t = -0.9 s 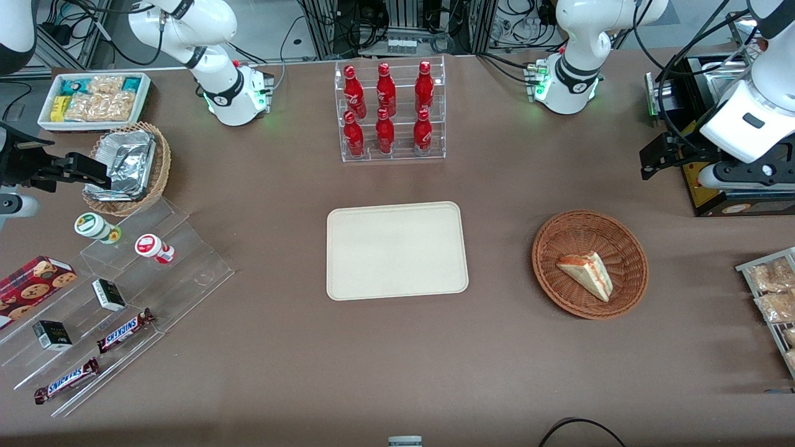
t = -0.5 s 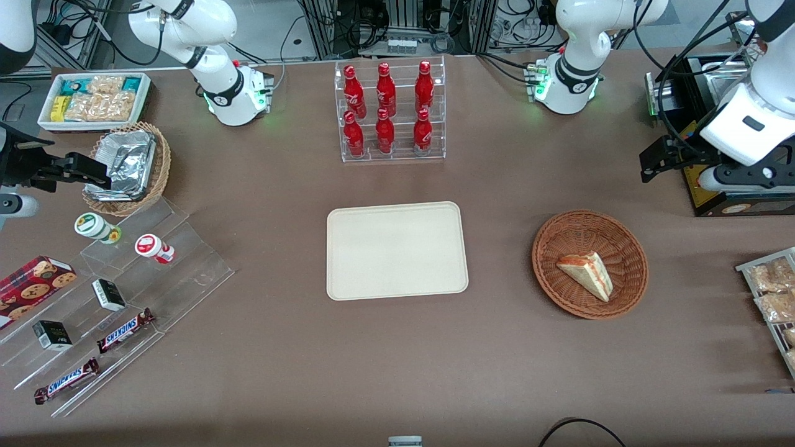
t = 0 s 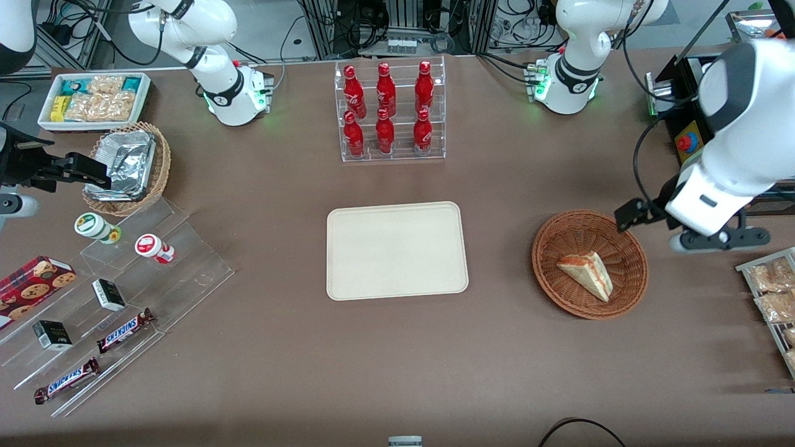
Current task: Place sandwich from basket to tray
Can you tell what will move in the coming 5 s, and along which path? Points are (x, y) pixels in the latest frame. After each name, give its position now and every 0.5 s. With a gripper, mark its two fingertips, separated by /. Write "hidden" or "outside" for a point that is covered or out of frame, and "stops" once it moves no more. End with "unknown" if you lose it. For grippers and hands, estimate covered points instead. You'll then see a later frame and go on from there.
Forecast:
triangular sandwich: (588, 273) (588, 273) (588, 273) (588, 273) (588, 273) (588, 273) (588, 275) (599, 274) (561, 270) (484, 267) (414, 259)
gripper: (620, 230)/(665, 226) (601, 260)/(634, 244) (592, 261)/(618, 240) (588, 269)/(612, 248) (584, 272)/(607, 251) (580, 275)/(602, 255) (583, 271)/(593, 262) (598, 267)/(603, 263) (568, 261)/(574, 258) (479, 249)/(486, 247) (405, 238)/(411, 238)

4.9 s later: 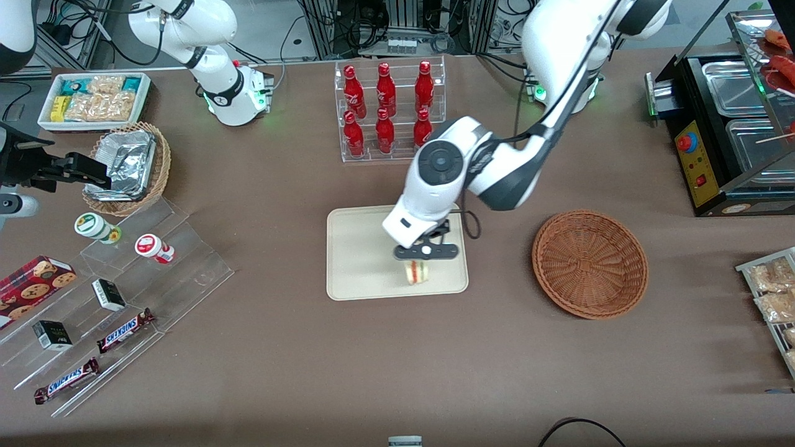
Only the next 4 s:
triangular sandwich: (416, 260) (400, 253) stops
gripper: (411, 240)/(417, 240) (395, 237)/(400, 237) (393, 237)/(398, 238) (380, 244)/(408, 246) (410, 253)/(449, 247) (490, 253)/(532, 242) (559, 228)/(605, 220) (622, 219)/(671, 214) (648, 210)/(697, 206)

